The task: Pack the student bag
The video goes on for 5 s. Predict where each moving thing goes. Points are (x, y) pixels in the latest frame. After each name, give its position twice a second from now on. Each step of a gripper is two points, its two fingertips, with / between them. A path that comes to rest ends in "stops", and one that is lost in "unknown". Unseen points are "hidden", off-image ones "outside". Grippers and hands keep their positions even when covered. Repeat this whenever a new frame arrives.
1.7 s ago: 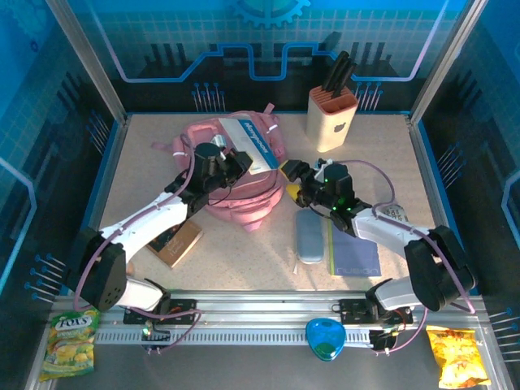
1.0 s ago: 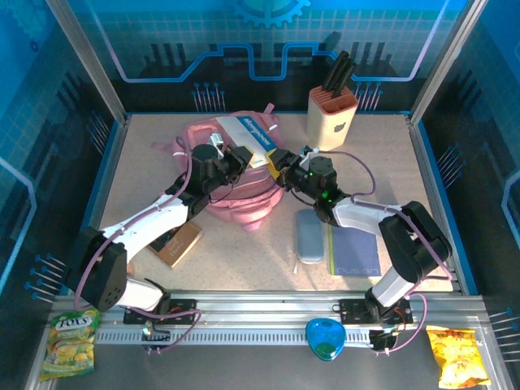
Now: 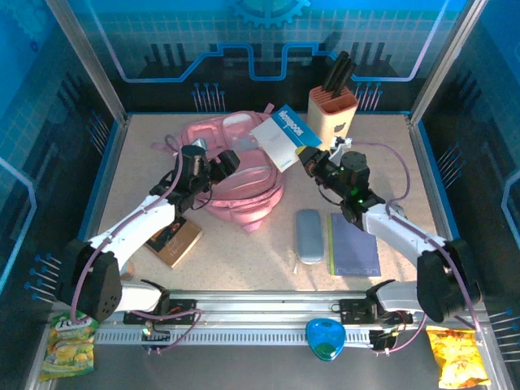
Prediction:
blue and white notebook: (285, 137) (303, 147) (313, 153) (312, 157) (309, 162) (305, 168) (268, 163) (244, 168) (241, 168) hidden hidden
pink backpack: (232, 167) (232, 167) (232, 167) (234, 167) (237, 167) (240, 167) (242, 166) (244, 169) (241, 168) (232, 166) (230, 165)
robot's left gripper: (218, 171)/(236, 158) (226, 177)/(249, 182) (227, 182)/(243, 193) (233, 182)/(241, 188) (235, 166)/(236, 166) (237, 144)/(237, 144) (240, 143)/(240, 143) (238, 141)/(238, 141) (232, 143)/(232, 143) (211, 161)/(237, 162) (200, 169)/(227, 165)
robot's right gripper: (298, 150)/(299, 150) (320, 160)/(321, 160) (323, 165)/(323, 165) (325, 165)/(325, 165) (329, 169)/(329, 169) (316, 176)/(316, 176) (276, 167)/(276, 168) (255, 170)/(256, 171) (253, 175)/(263, 184) (306, 190)/(322, 201) (333, 208)/(352, 221)

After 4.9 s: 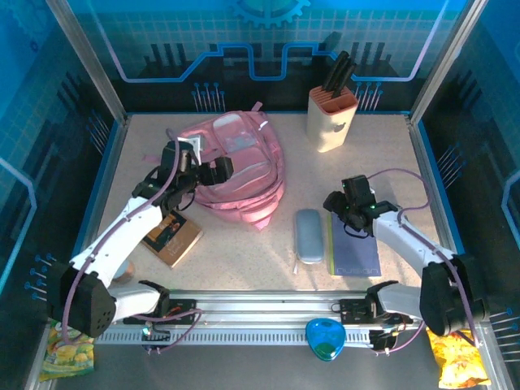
purple notebook with green spine: (353, 245) (349, 228) (344, 212) (340, 196) (340, 196) (336, 194) (334, 193) (334, 192) (335, 191) (326, 184) (274, 161)
robot's left gripper: (201, 167)/(228, 164) (206, 170)/(231, 165) (229, 179)/(251, 173) (276, 183)/(297, 178) (303, 190)/(319, 184) (306, 196)/(318, 191) (308, 198)/(321, 193) (314, 200)/(321, 196) (318, 197)/(323, 194) (316, 193)/(317, 193) (268, 165)/(268, 165)
robot's right gripper: (331, 203)/(350, 216) (330, 211)/(347, 225) (324, 171)/(336, 185) (329, 177)/(343, 188) (339, 192)/(355, 202) (336, 191)/(349, 202) (334, 190)/(347, 201) (338, 190)/(349, 199) (338, 190)/(348, 199) (336, 191)/(346, 201) (319, 171)/(329, 184)

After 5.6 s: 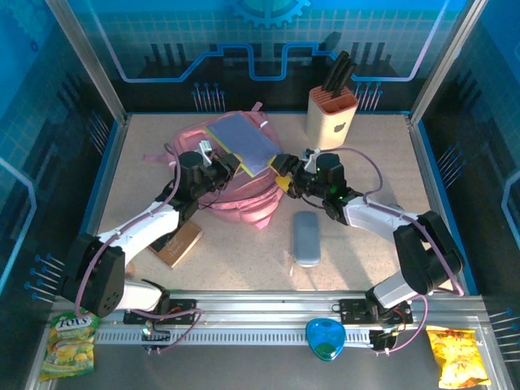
purple notebook with green spine: (243, 144) (241, 139) (263, 144) (282, 149) (295, 152) (308, 156) (314, 161) (323, 170) (294, 172) (261, 166) (238, 166)
robot's left gripper: (240, 159)/(241, 159) (241, 153)/(241, 152) (234, 166)/(241, 155) (230, 171)/(251, 168) (238, 179)/(254, 186) (241, 181)/(246, 184) (238, 159)/(238, 159) (239, 157)/(239, 157) (239, 156)/(239, 156) (241, 154)/(241, 154) (234, 145)/(234, 145)
robot's right gripper: (270, 163)/(277, 178) (259, 153)/(261, 163) (266, 157)/(267, 158) (306, 160)/(306, 160) (324, 167)/(325, 168) (325, 170)/(325, 171) (325, 174)/(325, 174) (328, 181)/(328, 182) (303, 183)/(304, 183) (267, 175)/(267, 175) (244, 168)/(246, 171)

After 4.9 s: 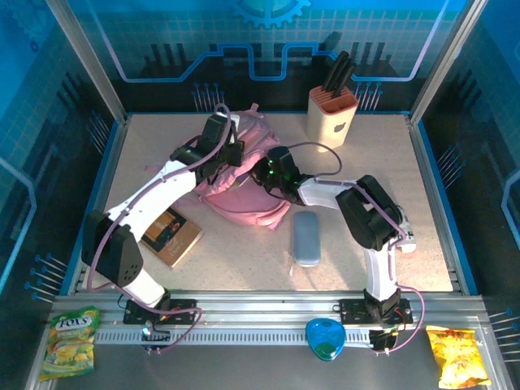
pink backpack: (236, 168) (237, 168) (238, 170) (242, 165) (246, 161) (249, 157) stops
brown and black book: (165, 232) (165, 232) (165, 232) (165, 232) (165, 232) (165, 232) (182, 232) (200, 232) (203, 232) stops
robot's left gripper: (235, 147)/(235, 147) (232, 145)/(232, 145) (220, 164)/(239, 160) (199, 184)/(224, 175) (220, 171)/(242, 164) (188, 183)/(213, 172) (176, 221)/(196, 205) (214, 223)/(234, 211) (185, 219)/(204, 203) (177, 238)/(194, 223) (182, 240)/(198, 226)
robot's right gripper: (248, 169)/(248, 170) (243, 176)/(255, 187) (290, 171)/(305, 183) (291, 170)/(309, 179) (292, 175)/(310, 183) (283, 175)/(307, 182) (273, 175)/(297, 181) (267, 176)/(291, 180) (229, 196)/(247, 194) (217, 214)/(225, 212) (219, 218)/(225, 217)

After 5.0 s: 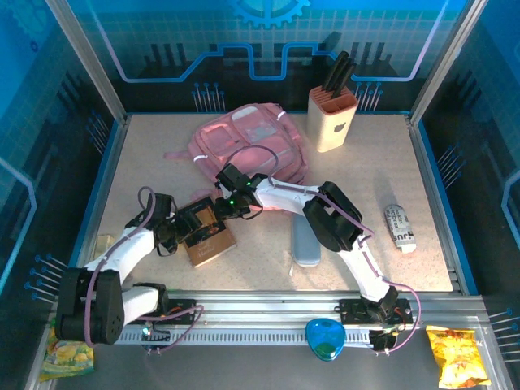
brown and black book: (204, 232) (209, 228) (211, 226) (211, 226) (208, 212) (205, 190) (201, 168) (225, 143) (242, 132) (243, 131) (253, 137)
robot's left gripper: (182, 240)/(198, 226) (186, 239)/(199, 227) (192, 235)/(200, 227) (192, 238)/(200, 229) (194, 236)/(201, 227) (191, 220)/(192, 218) (184, 179)/(185, 178) (214, 147)/(214, 145) (229, 139)/(230, 137) (229, 139)/(230, 137) (227, 146)/(231, 136)
robot's right gripper: (219, 218)/(225, 217) (220, 217)/(225, 216) (226, 211)/(228, 211) (227, 210)/(228, 210) (227, 210)/(227, 210) (228, 212)/(238, 210) (246, 183)/(265, 187) (263, 159)/(273, 175) (255, 154)/(260, 175) (253, 145)/(254, 157) (258, 146)/(258, 149)

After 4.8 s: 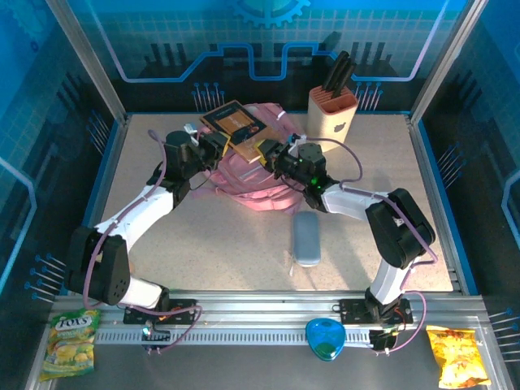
brown and black book: (240, 132) (272, 144) (314, 155) (332, 162) (333, 166) (334, 169) (335, 168) (312, 166) (283, 164) (254, 162) hidden
robot's left gripper: (228, 139)/(229, 138) (227, 151)/(238, 141) (256, 161)/(276, 161) (264, 171)/(280, 177) (265, 171)/(275, 175) (270, 171)/(271, 171) (257, 150)/(257, 150) (257, 146)/(257, 146) (257, 144)/(257, 144) (254, 141)/(255, 141) (252, 141)/(252, 141)
robot's right gripper: (256, 145)/(257, 150) (279, 154)/(280, 156) (321, 167)/(323, 169) (337, 175)/(340, 177) (338, 178)/(340, 180) (338, 181)/(341, 183) (343, 181)/(346, 183) (311, 182)/(313, 185) (280, 172)/(282, 174) (257, 162)/(260, 167) (268, 172)/(276, 184)

